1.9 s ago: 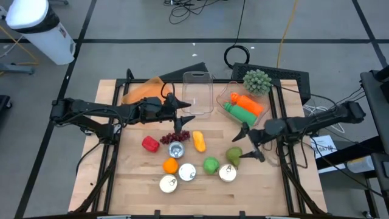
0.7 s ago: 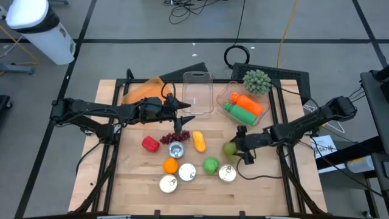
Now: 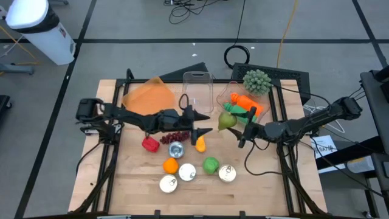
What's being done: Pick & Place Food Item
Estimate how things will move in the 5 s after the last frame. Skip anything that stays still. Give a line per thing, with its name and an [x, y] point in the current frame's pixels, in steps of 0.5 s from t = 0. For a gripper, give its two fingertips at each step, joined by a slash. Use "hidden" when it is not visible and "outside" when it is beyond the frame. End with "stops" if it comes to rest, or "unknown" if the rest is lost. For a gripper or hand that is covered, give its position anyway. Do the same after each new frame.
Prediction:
green pear: [227, 121] [224, 118] [219, 122] [207, 103] [194, 85] [196, 83] [200, 87] stops
robot's left gripper: [211, 118]/[214, 129] [217, 117]/[220, 128] [219, 120]/[221, 131] [213, 113]/[215, 118] [193, 90]/[197, 92] [195, 90]/[199, 91] [188, 90]/[195, 91] [187, 83]/[194, 85] [198, 111]/[202, 120] [200, 133]/[200, 143] [195, 133]/[194, 142]
robot's right gripper: [226, 126]/[230, 114] [222, 124]/[227, 112] [218, 128]/[222, 115] [220, 123]/[225, 111] [225, 120]/[232, 109] [225, 120]/[232, 109] [225, 120]/[232, 109] [225, 121]/[231, 110] [229, 135]/[233, 123] [230, 136]/[234, 124] [229, 138]/[232, 126]

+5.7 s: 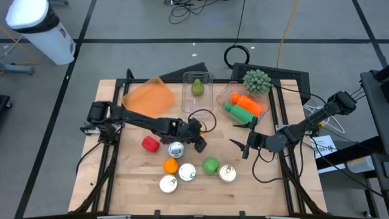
yellow mango: [199, 141] [203, 138] [207, 136] [212, 135] [218, 135] [224, 135] [228, 135] [224, 133] [220, 131] [216, 128] [211, 121]
robot's left gripper: [199, 136]/[205, 142] [198, 135]/[205, 138] [202, 135]/[211, 140] [202, 135]/[212, 139] [206, 131]/[216, 137] [211, 128]/[219, 136] [196, 106]/[206, 118] [190, 104]/[201, 115] [197, 111]/[206, 122] [214, 123]/[221, 134] [215, 124]/[219, 132]
robot's right gripper: [229, 138]/[232, 126] [229, 138]/[232, 126] [225, 141]/[228, 128] [225, 140]/[228, 128] [225, 140]/[228, 128] [226, 138]/[228, 127] [223, 140]/[222, 129] [230, 142]/[227, 132] [219, 135]/[219, 126] [212, 132]/[213, 123] [212, 132]/[213, 123]

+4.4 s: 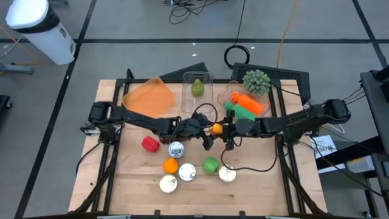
yellow mango: [217, 129] [212, 122] [207, 116] [197, 103] [188, 93] hidden hidden hidden [187, 102] stops
robot's left gripper: [214, 124]/[221, 135] [215, 124]/[220, 134] [204, 109]/[208, 115] [183, 86]/[189, 90] [183, 85]/[189, 89] [182, 84]/[191, 90] [182, 84]/[190, 90] [180, 84]/[191, 90] [186, 84]/[196, 94] [192, 99]/[201, 111] [196, 118]/[203, 131]
robot's right gripper: [213, 132]/[213, 124] [212, 132]/[213, 123] [217, 131]/[219, 119] [226, 132]/[228, 121] [227, 135]/[228, 124] [227, 135]/[228, 125] [227, 135]/[228, 125] [227, 139]/[227, 129] [228, 146]/[227, 135] [221, 164]/[218, 153] [215, 169]/[211, 159]

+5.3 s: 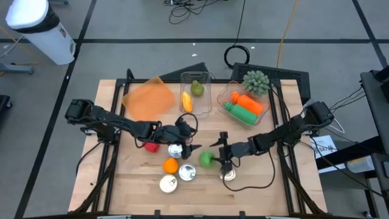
bright green apple: [207, 159] [209, 160] [214, 160] [215, 160] [212, 162] [211, 162] [208, 162] [205, 161] [205, 161] [204, 163] [202, 164]
robot's left gripper: [198, 131]/[202, 146] [197, 133]/[201, 147] [197, 132]/[202, 146] [208, 146]/[210, 158] [209, 152]/[210, 164] [211, 148]/[212, 159] [211, 147]/[213, 158] [211, 145]/[213, 157] [208, 140]/[210, 151] stops
robot's right gripper: [210, 158]/[209, 147] [207, 154]/[207, 143] [219, 162]/[217, 151] [223, 163]/[221, 153] [218, 166]/[216, 154] [215, 169]/[211, 155] [212, 165]/[209, 152] [210, 163]/[208, 154] [209, 169]/[207, 153] [207, 170]/[207, 154] [203, 171]/[202, 155]

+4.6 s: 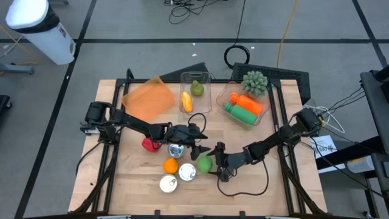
bright green apple: [204, 164] [203, 162] [209, 154] [222, 146] [226, 148] [229, 149] stops
robot's left gripper: [208, 138]/[211, 149] [208, 138]/[211, 148] [208, 135]/[211, 145] [212, 133]/[214, 143] [215, 134]/[215, 146] [217, 138]/[216, 151] [222, 143]/[221, 153] [222, 146]/[221, 152] [222, 148]/[221, 151] [222, 148]/[222, 148] [217, 148]/[217, 148]
robot's right gripper: [207, 171]/[206, 155] [203, 169]/[202, 155] [209, 160]/[208, 147] [227, 153]/[225, 140] [233, 155]/[228, 142] stops

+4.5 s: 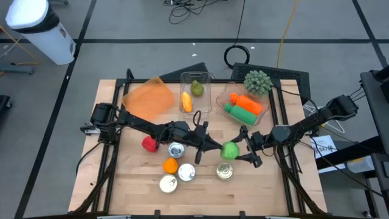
bright green apple: [229, 151] [227, 151] [226, 151] [224, 151] [219, 154] [215, 151] [212, 144] [207, 133] [199, 103] [199, 94] [200, 98]
robot's left gripper: [222, 148]/[222, 148] [217, 148]/[217, 148] [218, 144]/[217, 151] [219, 142]/[216, 158] [218, 145]/[215, 162] [218, 145]/[216, 160] [216, 142]/[214, 155] [206, 125]/[208, 138] [196, 92]/[202, 101] [199, 88]/[205, 92] [199, 94]/[205, 97]
robot's right gripper: [233, 156]/[228, 143] [234, 155]/[228, 141] [235, 156]/[229, 142] [228, 158]/[223, 144] [219, 159]/[214, 145] [219, 157]/[215, 142] [219, 157]/[214, 141] [218, 153]/[215, 136] [226, 150]/[223, 135] stops

